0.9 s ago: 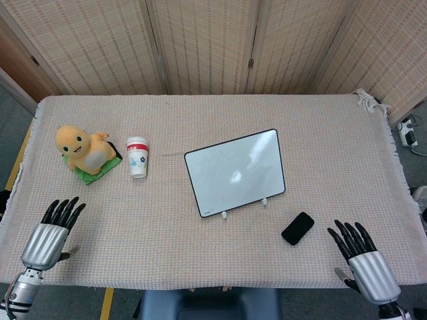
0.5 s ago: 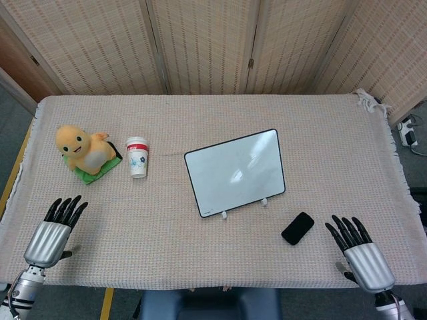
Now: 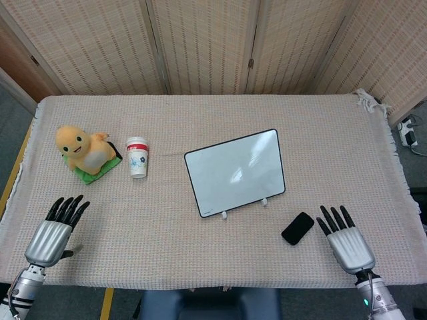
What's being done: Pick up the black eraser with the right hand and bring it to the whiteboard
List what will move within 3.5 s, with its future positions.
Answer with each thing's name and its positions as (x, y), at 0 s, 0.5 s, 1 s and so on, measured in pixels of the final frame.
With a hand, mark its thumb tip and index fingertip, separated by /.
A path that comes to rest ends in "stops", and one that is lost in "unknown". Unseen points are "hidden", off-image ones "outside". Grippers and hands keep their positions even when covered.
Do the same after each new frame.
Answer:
black eraser: (298, 228) (298, 228) (298, 228) (298, 227) (288, 206) (270, 180) (260, 174) (258, 171)
left hand: (73, 253)/(89, 202) (70, 251)/(85, 200) (68, 250)/(83, 199) (69, 251)/(84, 200) (69, 252)/(84, 201) (69, 260)/(86, 208) stops
right hand: (336, 255)/(317, 218) (315, 243)/(301, 215) (303, 236)/(292, 215) (300, 233)/(291, 213) (296, 219)/(288, 193) (278, 192)/(271, 167) (268, 185)/(261, 161) (266, 181)/(258, 149)

